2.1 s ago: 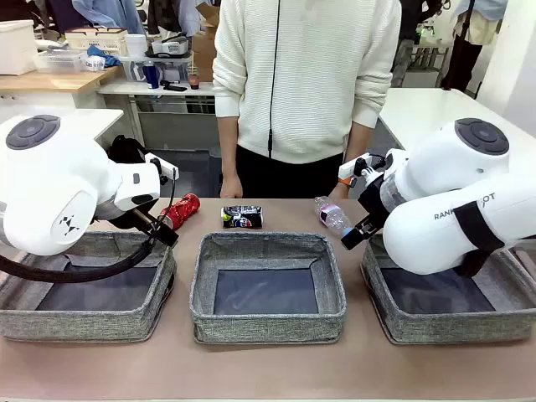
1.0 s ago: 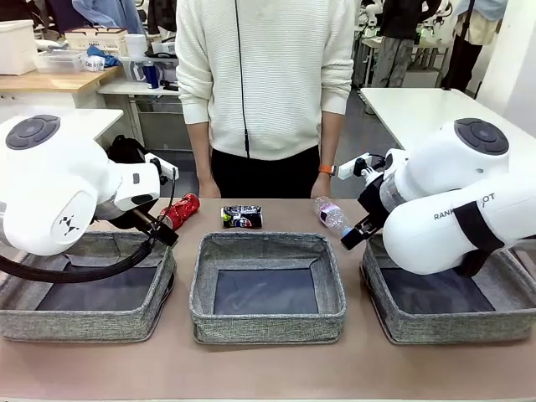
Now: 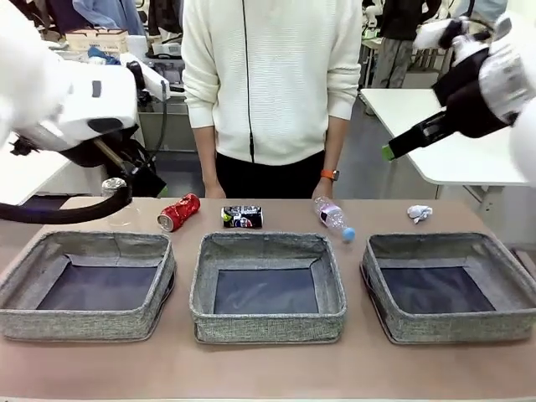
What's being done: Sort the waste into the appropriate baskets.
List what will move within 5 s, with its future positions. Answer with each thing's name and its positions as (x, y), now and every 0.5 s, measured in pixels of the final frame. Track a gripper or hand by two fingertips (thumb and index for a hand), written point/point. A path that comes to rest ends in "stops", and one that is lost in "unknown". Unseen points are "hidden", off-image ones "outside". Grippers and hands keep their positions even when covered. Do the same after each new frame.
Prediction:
hand on the right: (312, 204)/(317, 214) (312, 204)/(316, 214) (311, 196)/(314, 205) (308, 177)/(312, 186) (299, 153)/(325, 177) stops
robot's left gripper: (158, 190)/(124, 161) (57, 143)/(55, 144) outside outside outside stops
robot's right gripper: (425, 134)/(386, 150) (441, 165)/(432, 147) (524, 215)/(534, 186) (502, 207)/(514, 178) (511, 210)/(522, 181) (509, 209)/(520, 181) (501, 174)/(483, 146) (393, 162)/(353, 159) (393, 172)/(354, 174) (374, 186)/(339, 189) (352, 203)/(320, 205)

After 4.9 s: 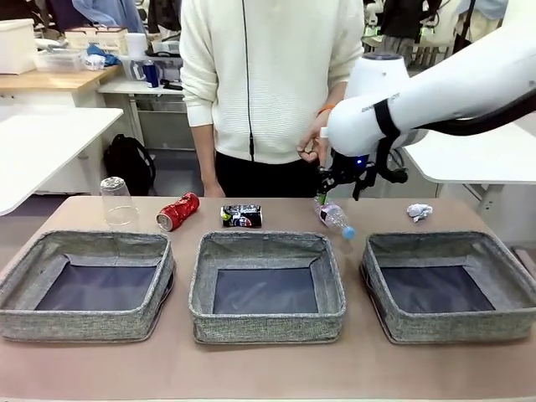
clear plastic bottle with blue cap: (333, 218) (333, 218) (334, 219) (335, 219) (336, 217) (347, 213) (351, 199) (329, 192) (310, 175) (299, 142) (288, 109)
hand on the left: (224, 205)/(219, 215) (225, 205)/(220, 215) (226, 205)/(220, 215) (226, 205)/(220, 215) (226, 205)/(220, 215) (222, 205)/(216, 215) (212, 204)/(207, 215) (211, 205)/(205, 216) (214, 205)/(208, 216) (222, 205)/(217, 216) (231, 204)/(225, 215)
hand on the right: (299, 151)/(323, 178) (297, 151)/(322, 179) (297, 152)/(321, 179) (297, 152)/(321, 179) (296, 150)/(318, 178) (298, 159)/(312, 183) (312, 201)/(318, 212) (311, 201)/(317, 212) (312, 201)/(317, 212) (314, 202)/(319, 213) (317, 203)/(321, 214)
robot's right gripper: (355, 199)/(322, 201) (351, 215)/(321, 219) (345, 216)/(327, 219) (343, 218)/(327, 221) (338, 217)/(332, 218) (351, 212)/(345, 212) (359, 208)/(351, 204) (347, 214)/(339, 211) (308, 181)/(296, 178) (285, 145)/(273, 142) (288, 120)/(276, 117)

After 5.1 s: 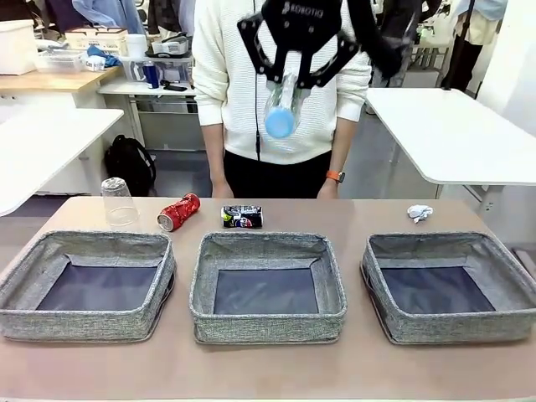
clear plastic bottle with blue cap: (286, 102) (292, 69) (290, 69) (290, 69) (290, 69) (290, 69) (290, 69) (288, 96) (283, 163) (277, 230) (278, 242)
hand on the right: (317, 203)/(322, 214) (317, 203)/(321, 214) (316, 203)/(321, 214) (313, 202)/(318, 212) (294, 185)/(296, 199) (272, 168)/(275, 190) (265, 172)/(279, 199) (264, 173)/(278, 201) (265, 173)/(279, 201) (266, 173)/(280, 201) outside
robot's right gripper: (290, 109)/(278, 106) (297, 79)/(284, 77) (296, 79)/(283, 76) (296, 79)/(283, 76) (296, 79)/(283, 76) (296, 79)/(283, 76) (296, 79)/(283, 76) (297, 88)/(284, 86) (303, 195)/(293, 195) (282, 250)/(273, 251) (292, 242)/(266, 245)

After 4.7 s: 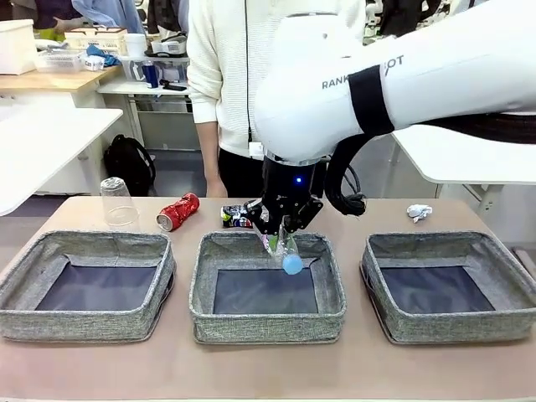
clear plastic bottle with blue cap: (276, 242) (280, 242) (275, 284) stops
hand on the left: (228, 203)/(221, 214) (227, 203)/(220, 214) (225, 203)/(219, 214) (219, 204)/(212, 215) (212, 204)/(206, 215) (208, 204)/(202, 215) (211, 204)/(205, 215) (220, 204)/(214, 215) (226, 204)/(220, 215) (228, 194)/(222, 206) (226, 156)/(204, 169)
hand on the right: (266, 173)/(280, 201) outside outside outside outside (304, 202)/(309, 213) (303, 203)/(308, 214) (307, 203)/(312, 214) stops
robot's right gripper: (282, 247)/(273, 247) (301, 239)/(258, 243) (299, 240)/(260, 244) (303, 237)/(256, 240) (344, 195)/(308, 161) (437, 187)/(464, 124) (438, 172)/(460, 119) (442, 168)/(471, 111) stops

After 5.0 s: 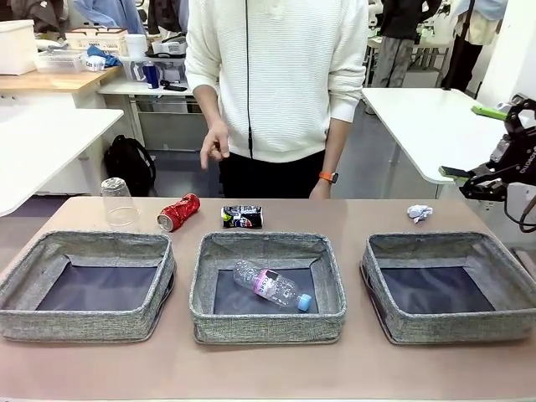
hand on the left: (226, 156)/(204, 169) (218, 167)/(191, 183) (218, 167)/(191, 183) (218, 167)/(191, 183) (218, 167)/(191, 183) (218, 167)/(192, 183) (218, 167)/(191, 183) (220, 166)/(193, 183) (222, 166)/(196, 183) stops
robot's left gripper: outside outside outside (61, 118)/(37, 127) (155, 177)/(121, 167) (155, 185)/(122, 173) (170, 188)/(141, 177) (180, 199)/(153, 192) (184, 211)/(160, 205) (187, 220)/(164, 214) (178, 220)/(175, 219)

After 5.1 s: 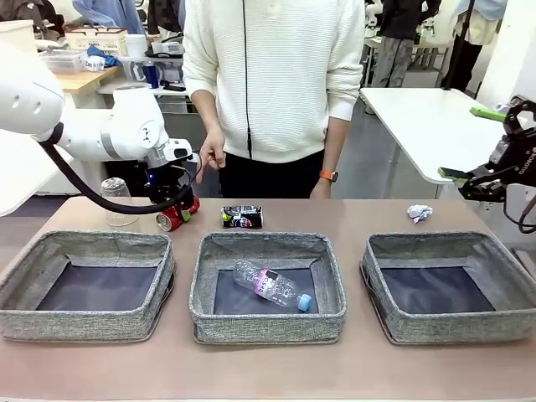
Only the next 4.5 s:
dented red soda can: (178, 213) (177, 211) (173, 206) (161, 186) (151, 178) (157, 175) (204, 150) (250, 114) (264, 83) (261, 58)
hand on the left: (223, 167)/(198, 183) (224, 166)/(199, 183) (226, 188)/(228, 193) (217, 198)/(213, 207) (211, 204)/(204, 215) (215, 204)/(209, 215) (226, 204)/(220, 215) (231, 204)/(225, 215) stops
robot's left gripper: (180, 219)/(173, 218) (179, 218)/(176, 217) (178, 215)/(170, 214) (170, 185)/(159, 186) (159, 189)/(145, 193) (164, 185)/(150, 189) (215, 157)/(197, 160) (264, 133)/(244, 135) (284, 102)/(264, 104) (272, 66)/(250, 68)

